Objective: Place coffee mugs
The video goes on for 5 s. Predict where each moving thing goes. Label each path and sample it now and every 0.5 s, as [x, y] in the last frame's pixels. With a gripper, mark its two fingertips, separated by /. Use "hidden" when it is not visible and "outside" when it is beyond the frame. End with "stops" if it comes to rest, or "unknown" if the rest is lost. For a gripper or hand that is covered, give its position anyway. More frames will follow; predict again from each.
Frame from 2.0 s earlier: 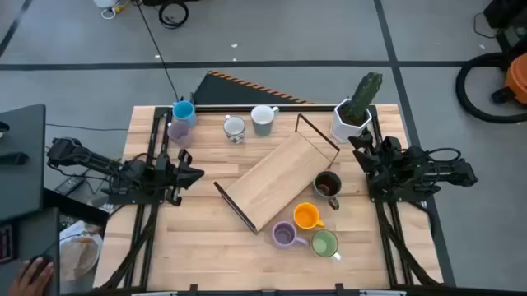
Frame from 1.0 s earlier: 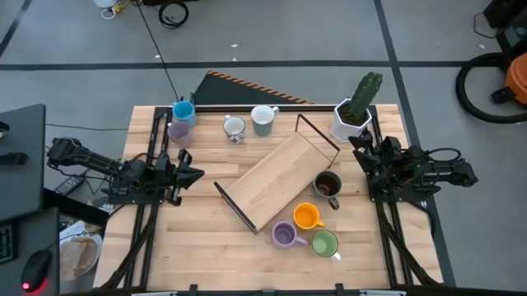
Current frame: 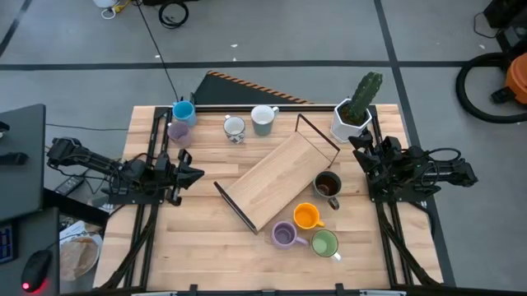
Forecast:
robot's left gripper: [204, 172]/[204, 174] [203, 171]/[202, 172] [202, 168]/[201, 169] [202, 164]/[201, 165] [192, 165]/[191, 166] [200, 166]/[200, 168] [210, 165]/[209, 173] [211, 158]/[211, 165] [213, 154]/[214, 161] stops
robot's right gripper: [353, 150]/[349, 137] [353, 150]/[349, 137] [353, 150]/[349, 137] [354, 149]/[348, 137] [355, 146]/[347, 136] [347, 155]/[340, 144] [318, 163]/[318, 151] [313, 180]/[316, 166] [323, 198]/[325, 185] [327, 202]/[328, 191] [333, 199]/[332, 197]

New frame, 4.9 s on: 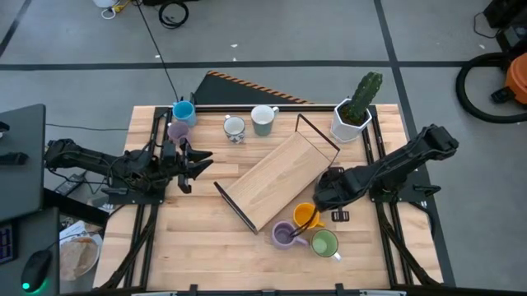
robot's left gripper: [213, 153]/[213, 160] [214, 158]/[214, 165] [214, 158]/[213, 165] [214, 159]/[214, 166] [215, 160]/[214, 167] [214, 151]/[215, 158] [228, 136]/[231, 142] [231, 132]/[233, 138] [230, 127]/[232, 136] [235, 129]/[235, 139] [236, 131]/[234, 140]
robot's right gripper: [332, 198]/[331, 195] [336, 198]/[336, 195] [326, 178]/[325, 175] [324, 171]/[322, 168] [324, 171]/[323, 169] [325, 170]/[322, 164] [326, 171]/[324, 160] [322, 174]/[321, 161] [318, 183]/[318, 171] [314, 190]/[314, 179] [312, 202]/[312, 190]

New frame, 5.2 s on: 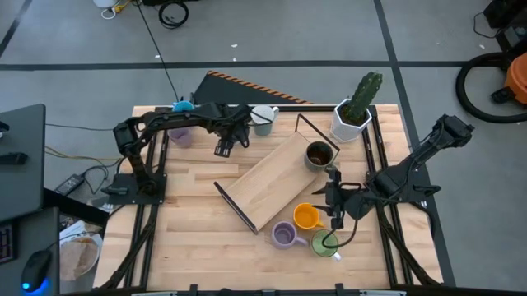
white patterned mug: hidden hidden hidden [265, 134] [287, 143] [291, 141] [292, 141] stops
robot's left gripper: [234, 134]/[231, 143] [233, 135]/[232, 141] [238, 141]/[238, 143] [265, 144]/[266, 145] [285, 150]/[284, 152] [290, 146]/[289, 148] [291, 146]/[291, 148] [289, 148]/[289, 149] [290, 146]/[289, 149] [294, 146]/[293, 153] [296, 142]/[297, 149]
robot's right gripper: [312, 206]/[312, 194] [312, 206]/[312, 194] [317, 203]/[317, 191] [325, 198]/[325, 186] stops

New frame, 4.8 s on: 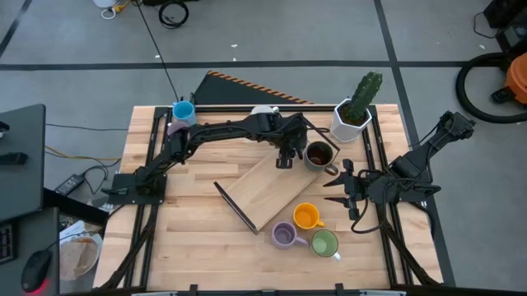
gray-green and white mug: [263, 120] [263, 120] [263, 120] [263, 120] [263, 120] [263, 121] [260, 126] [261, 137] [267, 145] [272, 148] [275, 150]
robot's left gripper: [295, 143]/[295, 152] [297, 141]/[297, 148] [289, 130]/[290, 140] [269, 116]/[269, 125] [256, 116]/[253, 125] [253, 124]/[249, 130] [250, 127]/[249, 129] [265, 150]/[266, 151] [271, 157]/[272, 158] [274, 159]/[275, 161] [275, 160]/[276, 162]

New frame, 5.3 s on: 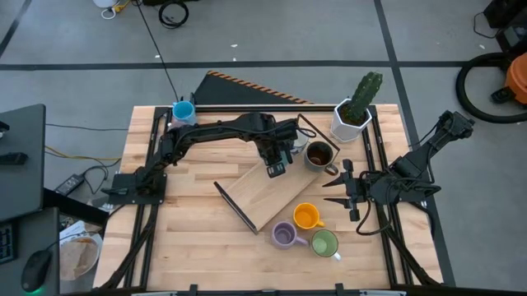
robot's left gripper: [275, 160]/[276, 162] [277, 158]/[280, 164] [270, 150]/[271, 156] [240, 140]/[242, 147] [197, 134]/[202, 138] [181, 132]/[188, 138] [183, 137]/[188, 143] [196, 145]/[196, 146] [238, 164]/[239, 165] [259, 173]/[259, 174] [260, 172]/[261, 175]

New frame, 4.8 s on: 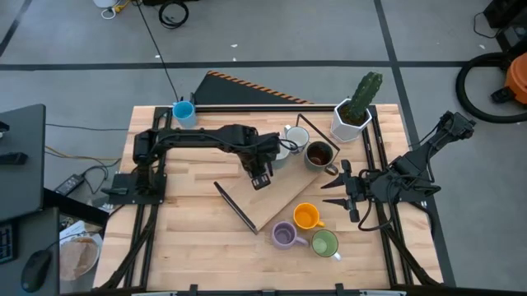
blue mug: [184, 114] [184, 114] [184, 114] [184, 114] [184, 114] hidden hidden hidden [194, 141] [221, 161] hidden
robot's left gripper: [260, 174]/[261, 175] [262, 171]/[265, 176] [264, 171]/[266, 176] [251, 157]/[252, 163] [218, 139]/[220, 144] [189, 116]/[193, 120] [185, 118]/[188, 122] [185, 121]/[186, 123] [199, 145]/[200, 145] [224, 166]/[225, 167] [234, 185]/[234, 186]

